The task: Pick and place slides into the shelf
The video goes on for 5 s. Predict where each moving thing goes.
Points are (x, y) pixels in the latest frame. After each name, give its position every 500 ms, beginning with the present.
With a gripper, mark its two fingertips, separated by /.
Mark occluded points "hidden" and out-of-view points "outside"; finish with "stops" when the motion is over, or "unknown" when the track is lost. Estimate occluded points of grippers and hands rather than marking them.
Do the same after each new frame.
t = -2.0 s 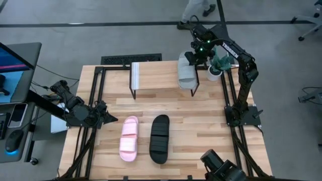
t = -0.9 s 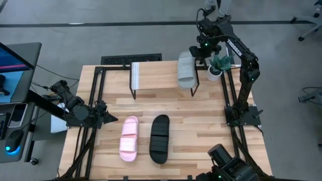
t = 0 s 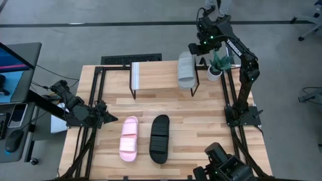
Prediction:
robot's left gripper: (118, 119)/(118, 119) (118, 120)/(118, 120) (118, 120)/(118, 120) (118, 120)/(118, 120) (118, 120)/(118, 120) (118, 120)/(118, 120) (118, 119)/(118, 119) (118, 115)/(118, 115) (119, 112)/(119, 112) (119, 111)/(119, 111) (118, 108)/(118, 108)
robot's right gripper: (197, 56)/(197, 56) (194, 55)/(194, 55) (188, 60)/(188, 60) (189, 60)/(189, 60) (187, 61)/(187, 61) (187, 59)/(187, 59) (187, 48)/(187, 48) (199, 20)/(199, 20) (205, 46)/(205, 46) (188, 67)/(188, 67) (179, 94)/(179, 94)

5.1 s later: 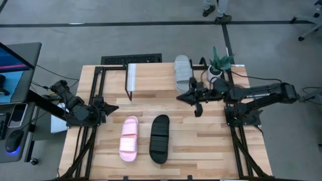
black slide sandal: (159, 139) (159, 139) (159, 139) (159, 139) (159, 139) (159, 139) (159, 139) (159, 139) (159, 139) (155, 140) (150, 141)
robot's left gripper: (118, 107)/(118, 107) (118, 108)/(118, 108) (118, 109)/(118, 109) (119, 109)/(119, 109) (119, 109)/(119, 109) (119, 110)/(119, 110) (119, 111)/(119, 111) (119, 114)/(119, 114) stops
robot's right gripper: (177, 98)/(177, 98) (174, 108)/(174, 108) (174, 107)/(174, 107) (175, 112)/(175, 112) (179, 119)/(178, 116) (179, 126)/(177, 122) (174, 135)/(173, 131) (169, 130)/(171, 128) (170, 128)/(173, 128) (159, 137)/(163, 138) (155, 139)/(159, 140)

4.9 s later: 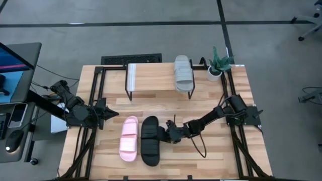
black slide sandal: (150, 141) (150, 141) (153, 140) (158, 131) (164, 121) (169, 112) (172, 93) (176, 75) (167, 73) stops
robot's right gripper: (154, 138)/(158, 140) (156, 139)/(158, 139) (158, 138)/(160, 138) (162, 130)/(163, 130) (169, 123)/(170, 123) (176, 111)/(176, 110) (180, 92)/(181, 92) (182, 75)/(183, 75) (174, 72)/(174, 72) (171, 68)/(172, 68) (171, 70)/(172, 70)

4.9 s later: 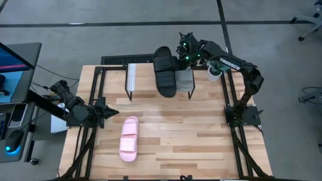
robot's right gripper: (171, 70)/(171, 70) (172, 69)/(173, 70) (171, 71)/(172, 72) (169, 71)/(170, 72) (169, 73)/(170, 73) (174, 73)/(175, 73) (175, 72)/(177, 72) (174, 67)/(176, 67) (175, 70)/(178, 70) (177, 68)/(179, 68) (178, 65)/(180, 65)

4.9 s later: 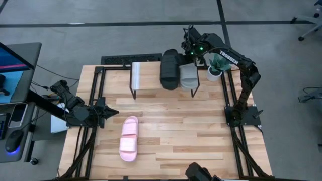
robot's right gripper: (178, 66)/(180, 65) (180, 68)/(182, 67) (181, 69)/(183, 69) (179, 66)/(181, 66) (178, 48)/(180, 47) (187, 33)/(188, 31) (196, 60)/(195, 57) (183, 78)/(183, 75) (180, 92)/(180, 90) (179, 96)/(179, 94) (182, 97)/(182, 96)

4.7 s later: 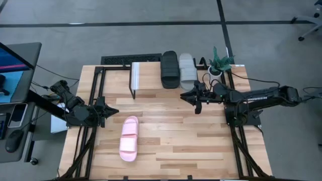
robot's left gripper: (119, 111)/(119, 111) (119, 111)/(119, 111) (118, 114)/(118, 114) (117, 121)/(117, 121) (118, 116)/(118, 116) (119, 112)/(119, 112) (118, 106)/(118, 107) (119, 111)/(119, 111) (115, 127)/(115, 127) (113, 128)/(114, 128) (115, 128)/(117, 129)

